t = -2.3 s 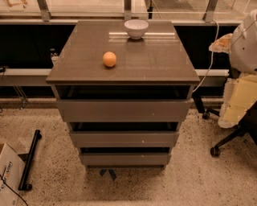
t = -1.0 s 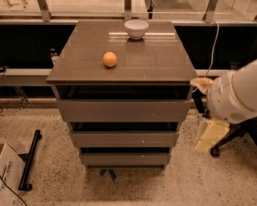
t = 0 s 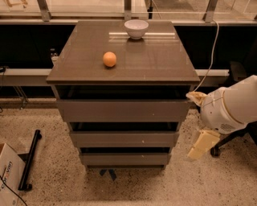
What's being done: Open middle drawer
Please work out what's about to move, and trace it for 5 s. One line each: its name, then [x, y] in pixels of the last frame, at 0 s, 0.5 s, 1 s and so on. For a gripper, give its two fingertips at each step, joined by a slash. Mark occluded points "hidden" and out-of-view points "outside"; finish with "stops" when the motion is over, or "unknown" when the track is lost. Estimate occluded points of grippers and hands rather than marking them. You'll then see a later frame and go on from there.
robot gripper: [187, 95]/[190, 158] [176, 105]/[171, 164] [168, 114]/[159, 167] [164, 120]/[153, 169] [163, 124]/[151, 168] [161, 127]/[149, 168] [158, 129]/[145, 166] [156, 129]/[142, 163] [157, 128]/[142, 159] [157, 126]/[142, 154] [154, 124]/[140, 151]

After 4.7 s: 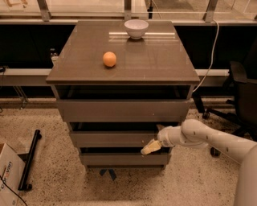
gray drawer: [124, 136] [124, 137] [123, 139] [124, 142] [124, 144] [124, 144] [124, 144] [124, 147] [124, 152] [124, 157] [124, 160]
robot gripper: [157, 125]/[142, 152] [153, 126]/[140, 151] [151, 132]/[143, 150] [147, 140]/[142, 154] [150, 138]/[142, 161] [154, 134]/[144, 165] [155, 137]/[147, 168] [157, 145]/[151, 173] [156, 155]/[151, 182] [153, 167]/[149, 194] [149, 167]/[147, 196]

